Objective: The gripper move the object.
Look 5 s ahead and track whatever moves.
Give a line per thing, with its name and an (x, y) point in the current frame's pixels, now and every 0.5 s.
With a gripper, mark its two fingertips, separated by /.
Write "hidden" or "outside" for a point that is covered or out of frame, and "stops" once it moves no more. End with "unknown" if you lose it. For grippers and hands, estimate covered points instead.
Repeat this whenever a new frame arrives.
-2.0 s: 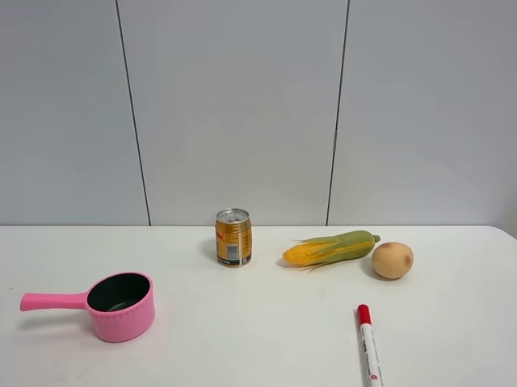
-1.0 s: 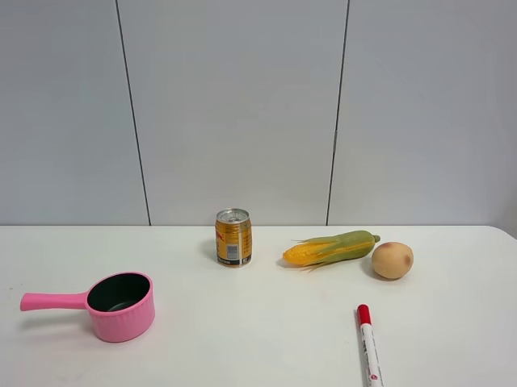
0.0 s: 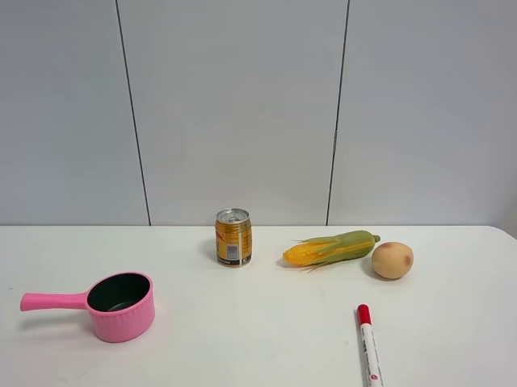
gold drink can: (233, 238) (233, 238) (233, 238) (233, 238) (233, 238) (233, 238) (233, 238) (240, 221) (272, 137) (305, 53) hidden
black robot gripper: outside outside outside (269, 51)/(329, 53) (239, 136)/(294, 128) (211, 217)/(261, 199) (209, 237)/(256, 220) (213, 231)/(260, 214) (245, 145)/(293, 128) (277, 58)/(327, 41) outside

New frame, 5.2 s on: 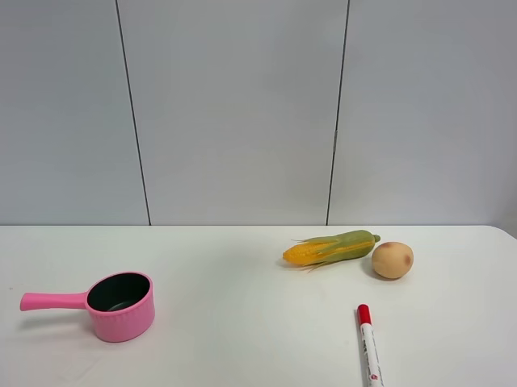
gold drink can: hidden hidden (515, 252) (487, 276) (476, 293) (464, 309) stops
black robot gripper: outside outside (502, 242)/(515, 237) (458, 268)/(515, 263) (446, 288)/(505, 283) (435, 308)/(494, 302) outside outside outside outside outside

